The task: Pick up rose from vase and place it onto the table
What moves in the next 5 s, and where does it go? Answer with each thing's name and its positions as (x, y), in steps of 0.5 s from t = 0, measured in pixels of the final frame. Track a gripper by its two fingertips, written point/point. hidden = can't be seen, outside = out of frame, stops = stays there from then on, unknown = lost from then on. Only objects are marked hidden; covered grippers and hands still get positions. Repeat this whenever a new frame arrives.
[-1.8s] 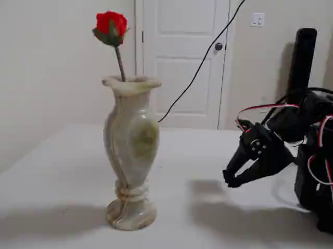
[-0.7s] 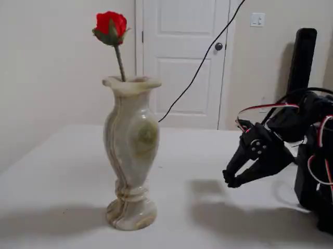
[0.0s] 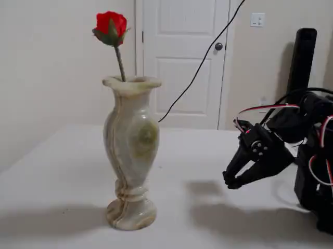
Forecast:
red rose with green stem: (117, 57) (117, 57) (117, 57) (117, 57) (125, 57) (149, 40) (183, 11) (192, 57) (202, 102) (182, 125) (172, 147)
gripper: (228, 186)/(228, 186) (231, 177)/(229, 177) (189, 57)/(185, 53) (136, 53)/(127, 48) (111, 60)/(106, 58) (113, 46)/(113, 46) outside outside (192, 87)/(192, 87) (170, 117)/(170, 117) (158, 146)/(158, 147)

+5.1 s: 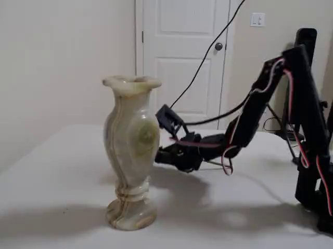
red rose with green stem: (169, 153) (165, 161) (164, 160) (164, 156) (163, 156) (158, 147) (151, 136) (148, 155) (146, 175) stops
gripper: (156, 155)/(156, 155) (151, 159)/(145, 164) (152, 152)/(138, 166) (153, 144)/(149, 149) (152, 137)/(144, 147) (149, 117)/(131, 139) (152, 91)/(134, 112) (164, 97)/(149, 113) (167, 77)/(150, 71) (203, 96)/(203, 95) (220, 136)/(220, 136)

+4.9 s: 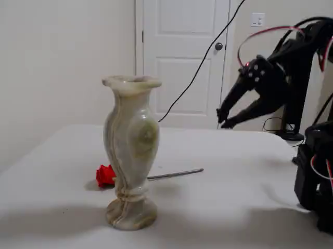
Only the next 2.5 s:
gripper: (219, 126)/(219, 125) (229, 165)/(229, 165) (236, 187)/(236, 187) stops

